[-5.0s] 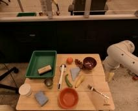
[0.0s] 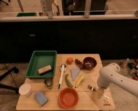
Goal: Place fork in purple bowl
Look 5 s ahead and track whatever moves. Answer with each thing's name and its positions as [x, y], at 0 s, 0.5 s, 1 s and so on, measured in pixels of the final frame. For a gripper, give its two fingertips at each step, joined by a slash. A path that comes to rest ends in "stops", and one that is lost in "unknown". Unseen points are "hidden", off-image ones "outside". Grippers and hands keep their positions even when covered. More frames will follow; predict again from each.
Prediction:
robot's right gripper: [98, 98]/[97, 83] [97, 99]/[96, 84] [96, 100]/[95, 85] [96, 101]/[95, 86] [96, 101]/[95, 86] [96, 102]/[95, 87] [96, 102]/[95, 87] [96, 103]/[95, 88] [100, 102]/[101, 87] [98, 102]/[99, 87] [97, 101]/[97, 88]

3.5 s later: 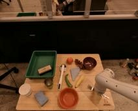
metal fork: [98, 92] [98, 92] [98, 92] [98, 92] [98, 92] [98, 93] [98, 92] [98, 90] [97, 88] [97, 86] [97, 83]
robot's right gripper: [96, 103]/[95, 88] [100, 102]/[101, 87] [98, 102]/[99, 87] [97, 101]/[97, 88] [97, 96]/[97, 92] [97, 94]/[97, 93] [97, 94]/[97, 93] [98, 94]/[98, 94] [98, 94]/[98, 93] [98, 94]/[98, 93] [100, 91]/[100, 90]

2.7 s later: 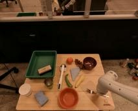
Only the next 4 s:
metal fork: [98, 94] [98, 91] [98, 89] [97, 87] [97, 85] [97, 82] [97, 80] [97, 78] [97, 77]
robot's right gripper: [97, 94]/[97, 93] [97, 94]/[97, 93] [98, 94]/[98, 93] [98, 94]/[98, 93] [99, 92]/[99, 91] [99, 90]/[99, 89] [99, 86]/[99, 85] [99, 81]/[99, 80] [97, 77]/[97, 76]

